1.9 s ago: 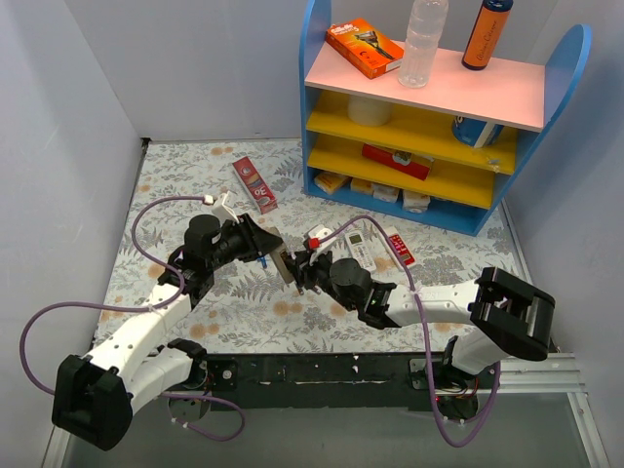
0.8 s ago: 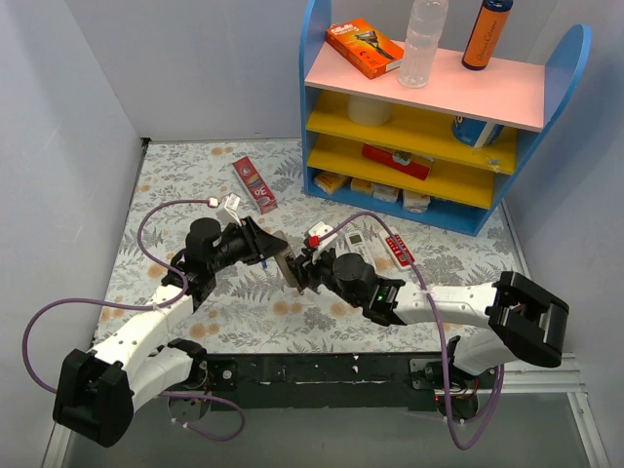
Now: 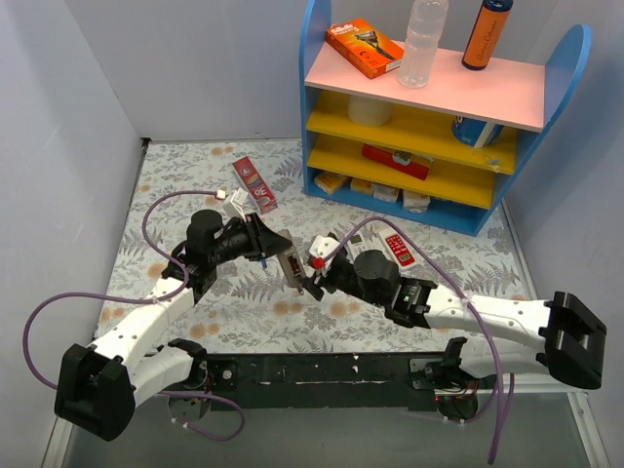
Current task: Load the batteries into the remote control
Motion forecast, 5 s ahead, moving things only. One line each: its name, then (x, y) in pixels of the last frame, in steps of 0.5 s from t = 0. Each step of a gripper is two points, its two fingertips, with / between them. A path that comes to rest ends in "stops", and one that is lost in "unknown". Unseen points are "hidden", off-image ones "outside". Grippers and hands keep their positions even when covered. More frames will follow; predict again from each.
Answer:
gray remote control: (291, 258) (292, 263) (293, 267) stops
small black battery: (294, 265) (296, 272) (296, 276) stops
robot's left gripper: (287, 243)/(291, 242) (292, 247)/(296, 247) (293, 250)/(297, 251) stops
robot's right gripper: (294, 276)/(308, 249) (301, 268)/(304, 251) (298, 265)/(298, 258) (296, 268)/(296, 264) (294, 268)/(294, 266) (291, 268)/(291, 268) (290, 270)/(290, 270) (291, 274)/(290, 267) (296, 268)/(296, 257) (300, 270)/(300, 265) (300, 271)/(300, 267)

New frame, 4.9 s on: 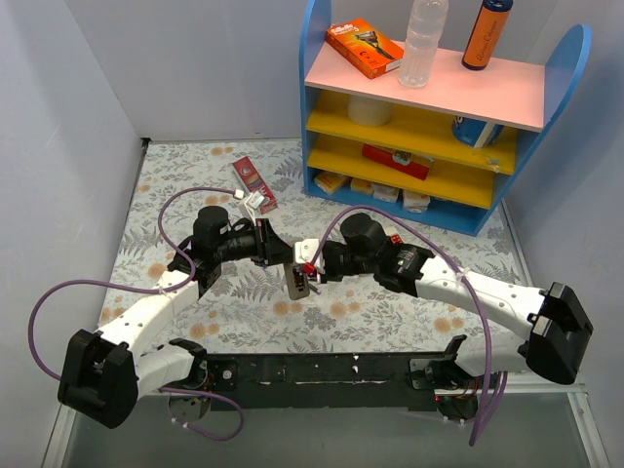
gray remote control: (295, 270) (295, 270) (295, 270) (295, 270) (294, 271) (293, 271) (290, 270) (288, 270) (288, 263) stops
small black battery: (299, 280) (299, 280) (299, 280) (299, 280) (298, 280) (297, 281) (294, 280) (292, 280) (292, 272) stops
robot's left gripper: (297, 254)/(300, 254) (297, 254)/(300, 254) (297, 254)/(300, 254) (297, 254)/(300, 254) (296, 254)/(300, 254) (295, 255)/(299, 256) (292, 255)/(296, 256) (289, 256)/(293, 256) (285, 250)/(290, 250) (287, 244)/(291, 245) (287, 245)/(291, 246)
robot's right gripper: (300, 271)/(300, 267) (301, 274)/(301, 265) (300, 272)/(300, 264) (299, 270)/(299, 265) (297, 269)/(297, 268) (298, 271)/(298, 270) (295, 271)/(295, 271) (289, 273)/(289, 273) (291, 268)/(291, 268) (296, 260)/(305, 244) (298, 260)/(313, 243)

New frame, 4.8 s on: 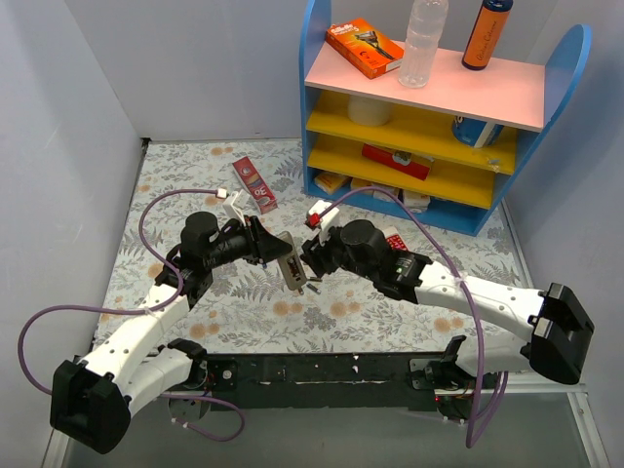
gray remote control: (291, 260) (291, 260) (289, 260) (287, 258) (281, 259) (271, 263) (265, 265) (266, 265) (266, 265) (274, 272) (281, 274)
small black battery: (294, 269) (294, 269) (293, 269) (291, 266) (285, 267) (276, 269) (270, 271) (271, 271) (271, 271) (280, 278) (287, 280)
small black battery: (313, 288) (313, 288) (313, 288) (313, 288) (313, 288) (313, 288) (313, 288) (313, 288) (313, 288) hidden (295, 280)
robot's left gripper: (287, 245)/(291, 246) (287, 245)/(291, 246) (286, 245)/(291, 246) (285, 241)/(289, 241) (269, 248)/(275, 247) (259, 250)/(265, 249) (259, 250)/(265, 249) (260, 250)/(266, 249) (261, 250)/(267, 249) (269, 255)/(274, 253) (273, 261)/(277, 259)
robot's right gripper: (300, 256)/(313, 241) (294, 264)/(308, 248) (289, 266)/(300, 254) (290, 257)/(296, 252) (298, 262)/(311, 250) (319, 280)/(327, 272) (318, 284)/(322, 279) (317, 290)/(321, 285) (315, 293)/(318, 289) (319, 290)/(320, 289) (313, 280)/(313, 279)

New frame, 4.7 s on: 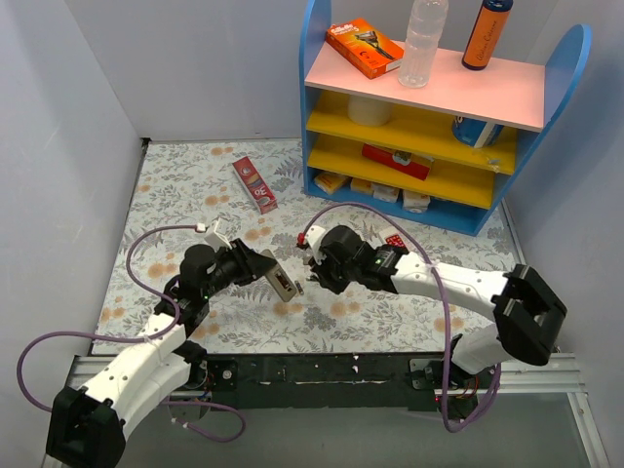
gray remote control: (278, 275) (284, 273) (284, 273) (285, 274) (286, 274) (288, 277) (291, 280) stops
small black battery: (284, 282) (290, 278) hidden hidden hidden hidden (297, 286) hidden hidden hidden hidden
robot's left gripper: (270, 261)/(275, 260) (275, 260)/(278, 258) (276, 258)/(279, 256) (277, 259)/(279, 258) (277, 261)/(279, 259) (280, 263)/(281, 261) (283, 265)/(284, 263) stops
robot's right gripper: (321, 284)/(322, 283) (298, 277)/(299, 276) (297, 284)/(298, 283) (294, 284)/(295, 283) (292, 284)/(295, 281) (286, 281)/(295, 268) (308, 291)/(307, 278) (306, 294)/(305, 288) (304, 298)/(302, 293) (301, 298)/(300, 295) (296, 296)/(296, 295)

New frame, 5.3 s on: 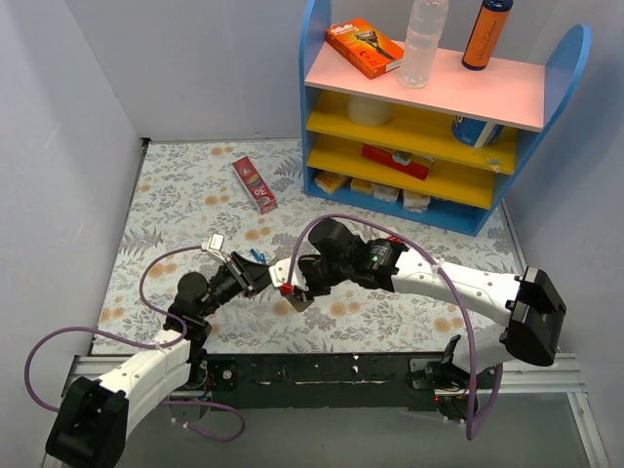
gray remote control: (290, 284) (287, 278) (280, 276) (280, 277) (280, 277) (281, 277) (285, 279) (287, 277) (286, 272) stops
robot's left gripper: (283, 270)/(284, 268) (280, 262)/(282, 260) (270, 262)/(274, 260) (271, 264)/(275, 262) (271, 263)/(276, 261) (273, 263)/(277, 261) (277, 267)/(280, 265) (278, 263)/(280, 261) (276, 258)/(277, 256) stops
robot's right gripper: (290, 292)/(290, 292) (288, 289)/(286, 279) (315, 262)/(321, 241) (320, 271)/(323, 249) (319, 267)/(321, 248) (317, 263)/(317, 256) (325, 260)/(327, 254) (316, 265)/(319, 259) (299, 277)/(304, 270) stops

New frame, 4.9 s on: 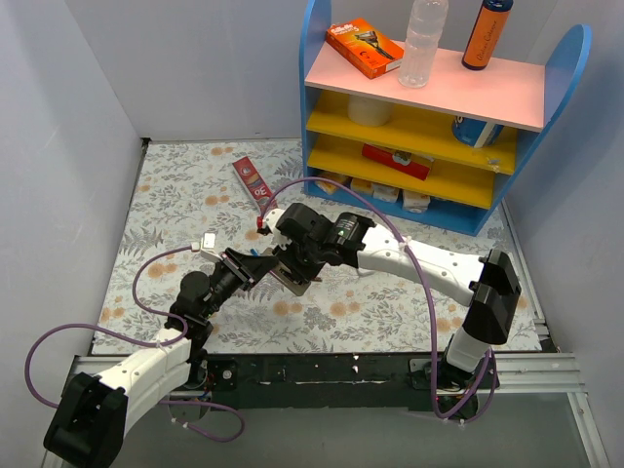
robot's right gripper: (296, 277)/(301, 270) (297, 282)/(302, 275) (295, 280)/(300, 274) (295, 280)/(300, 273) (294, 280)/(299, 273) (293, 279)/(298, 272) (292, 278)/(297, 271) (293, 277)/(297, 270) (292, 276)/(297, 269) (292, 276)/(297, 269) (280, 276)/(295, 256)

